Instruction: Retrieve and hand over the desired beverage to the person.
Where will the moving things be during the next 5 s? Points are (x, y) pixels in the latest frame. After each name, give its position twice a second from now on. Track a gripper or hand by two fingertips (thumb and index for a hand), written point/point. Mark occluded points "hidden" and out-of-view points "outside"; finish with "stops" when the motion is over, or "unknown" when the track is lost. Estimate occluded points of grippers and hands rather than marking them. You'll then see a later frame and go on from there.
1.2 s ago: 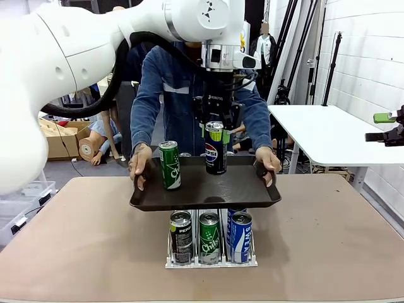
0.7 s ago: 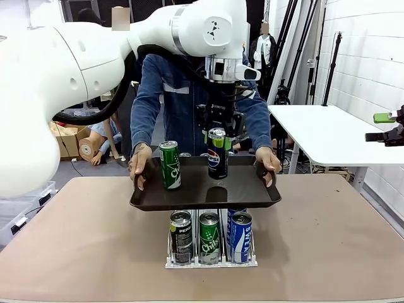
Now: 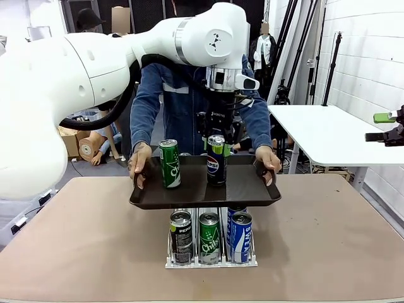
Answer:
black Pepsi can: (216, 160) (215, 161) (216, 164) (216, 163) (216, 162) (216, 161) (216, 161) (226, 151) (243, 133) (261, 115) (274, 109)
green Chilsung cider can: (170, 163) (170, 163) (170, 166) (170, 164) (170, 163) (171, 162) (171, 163) (184, 153) (205, 135) (226, 118) (253, 112)
dark brown serving tray: (205, 182) (205, 182) (205, 184) (205, 182) (205, 181) (205, 180) (205, 180) (215, 170) (232, 151) (249, 133) (267, 124)
hand on the left: (138, 172)/(132, 178) (138, 172)/(132, 178) (138, 174)/(133, 180) (138, 172)/(133, 178) (138, 171)/(133, 177) (138, 170)/(133, 176) (139, 170)/(133, 177) (153, 162)/(148, 168) (176, 148)/(172, 155) (199, 134)/(197, 141) (236, 126)/(234, 132)
hand on the right: (272, 168)/(278, 172) (272, 168)/(278, 172) (271, 170)/(276, 174) (271, 169)/(277, 173) (271, 168)/(277, 172) (271, 167)/(277, 171) (271, 167)/(277, 171) (277, 156)/(282, 161) (286, 138)/(289, 143) (295, 120)/(297, 126) (293, 112)/(295, 117)
robot's left gripper: (225, 156)/(208, 150) (224, 156)/(208, 151) (228, 154)/(205, 147) (230, 140)/(204, 133) (228, 137)/(202, 130) (229, 137)/(203, 129) (229, 137)/(203, 129) (228, 136)/(202, 129) (212, 109)/(185, 107) (151, 120)/(128, 127) (101, 153)/(85, 164)

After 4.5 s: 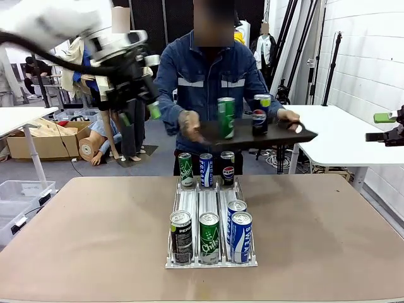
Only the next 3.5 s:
black Pepsi can: (261, 115) (274, 109) (287, 103) (301, 100) (316, 110) (323, 114) stops
green Chilsung cider can: (226, 118) (253, 112) (281, 107) (306, 104) (324, 114) (330, 119) stops
dark brown serving tray: (249, 133) (267, 124) (286, 115) (304, 110) (318, 119) (323, 123) stops
hand on the left: (199, 134)/(197, 141) (236, 126)/(234, 132) (272, 118)/(271, 124) (306, 114)/(306, 119) (326, 124)/(326, 130) (323, 131)/(321, 137) (270, 145)/(267, 149) (228, 155)/(223, 159)
hand on the right: (295, 120)/(297, 126) (293, 112)/(295, 117) (292, 105)/(293, 109) (293, 100)/(293, 104) (302, 107)/(301, 110) outside outside outside
robot's left gripper: (151, 120)/(128, 127) (101, 153)/(85, 164) (85, 149)/(76, 167) (92, 143)/(89, 161) stops

